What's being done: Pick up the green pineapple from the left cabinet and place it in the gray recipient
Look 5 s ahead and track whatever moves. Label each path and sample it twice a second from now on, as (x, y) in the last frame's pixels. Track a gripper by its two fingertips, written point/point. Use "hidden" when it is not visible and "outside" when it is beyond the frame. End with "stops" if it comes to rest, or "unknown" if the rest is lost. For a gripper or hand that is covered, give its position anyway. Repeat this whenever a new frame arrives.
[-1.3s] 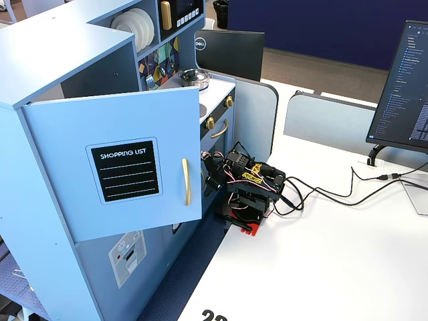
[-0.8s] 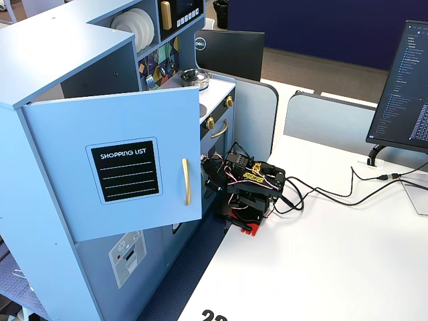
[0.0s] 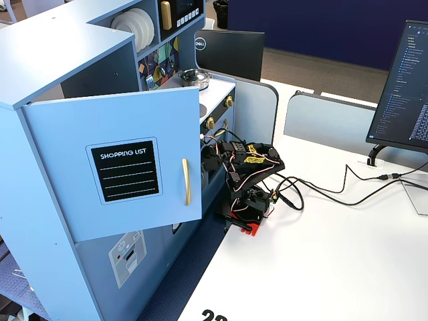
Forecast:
black robot gripper: (192, 184)/(189, 181) (177, 176)/(174, 167) (168, 181)/(166, 169) (161, 183)/(159, 171) (153, 182)/(151, 174) (150, 179)/(148, 174) (165, 173)/(164, 168) (176, 144)/(175, 139) (171, 127)/(171, 122) (166, 130)/(165, 121) (166, 138)/(164, 126)

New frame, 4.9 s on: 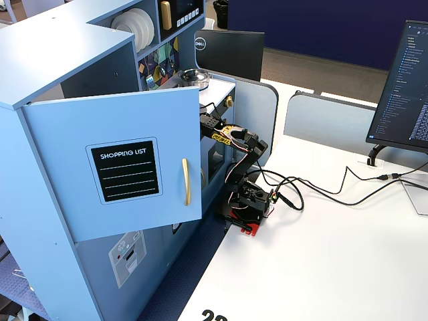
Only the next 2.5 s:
black robot gripper: (163, 132)/(160, 120) (179, 158)/(176, 150) (195, 183)/(192, 180) (202, 191)/(199, 188) (207, 193)/(205, 191) (207, 193)/(205, 191)

